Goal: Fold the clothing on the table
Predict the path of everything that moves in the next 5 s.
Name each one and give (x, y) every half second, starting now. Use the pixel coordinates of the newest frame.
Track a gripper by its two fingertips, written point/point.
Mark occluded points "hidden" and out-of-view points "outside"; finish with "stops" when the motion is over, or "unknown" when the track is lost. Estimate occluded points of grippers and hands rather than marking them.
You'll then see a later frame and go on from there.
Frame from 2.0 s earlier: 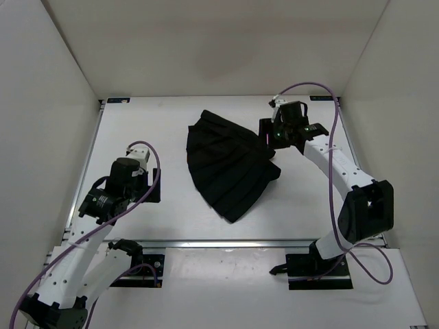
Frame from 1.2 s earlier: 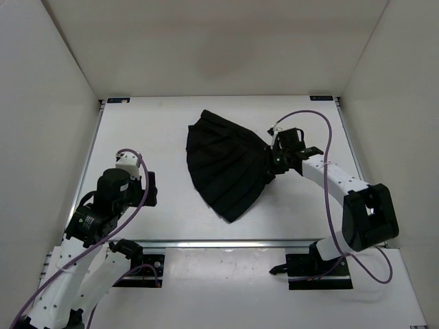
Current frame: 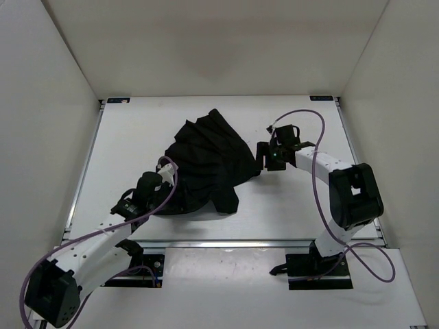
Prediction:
black pleated skirt: (204, 169) (204, 169) (211, 163) (219, 158) (226, 153) (223, 148) (212, 158) (205, 166) (206, 158) (226, 142) (226, 131)
robot's left gripper: (188, 206)/(203, 205) (203, 202)/(204, 202) (187, 170)/(188, 169) (177, 181)/(193, 177) (185, 193)/(199, 187) (198, 163)/(198, 163) (179, 203)/(179, 203) (176, 209)/(176, 209) (174, 197)/(174, 197) (166, 111)/(166, 111) (170, 71)/(170, 71)
robot's right gripper: (255, 168)/(267, 169) (255, 172)/(255, 172) (259, 179)/(259, 179) (260, 183)/(260, 183) (260, 184)/(260, 184) (272, 168)/(272, 168) (272, 181)/(279, 181) (257, 194)/(266, 195) (255, 185)/(255, 185) (295, 106)/(295, 106) (275, 76)/(275, 76)

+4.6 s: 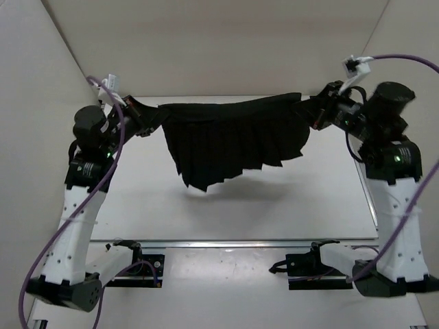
black pleated skirt: (230, 138) (224, 129) (220, 128) (222, 163) (224, 179) (229, 182) (230, 177) (244, 161) stops
robot's left gripper: (168, 110)/(168, 110) (171, 66)/(171, 66) (184, 168)/(184, 168) (185, 197)/(185, 197) (179, 205)/(179, 205) (181, 189)/(181, 189) (190, 168)/(190, 167) (178, 145)/(188, 133) (186, 178)/(198, 169) (190, 173)/(194, 169) (193, 177)/(193, 177)
robot's right gripper: (292, 104)/(292, 104) (279, 72)/(279, 72) (268, 161)/(268, 161) (271, 196)/(271, 196) (277, 208)/(278, 208) (282, 195)/(282, 195) (279, 174)/(279, 174) (287, 142)/(299, 150) (289, 167)/(302, 178) (288, 176)/(299, 188) (292, 176)/(298, 184)

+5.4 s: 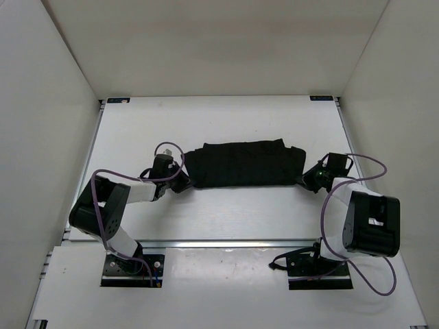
black pleated skirt: (244, 164) (241, 166) (237, 167) (233, 169) (231, 169) stops
robot's left gripper: (196, 182)/(196, 182) (211, 187)/(211, 187) (212, 186)/(212, 186) (212, 186)/(212, 186) (211, 187)/(211, 187) (210, 187)/(210, 187) (209, 187)/(209, 187) (205, 192)/(209, 189) (183, 195)/(187, 191) (176, 195)/(181, 191) (169, 183)/(184, 178)
robot's right gripper: (297, 180)/(297, 180) (295, 150)/(295, 150) (239, 155)/(239, 155) (220, 172)/(220, 172) (212, 178)/(212, 178) (211, 186)/(211, 186) (212, 190)/(212, 190) (208, 188)/(215, 185) (231, 171)/(231, 171) (212, 188)/(212, 188) (242, 152)/(242, 152)

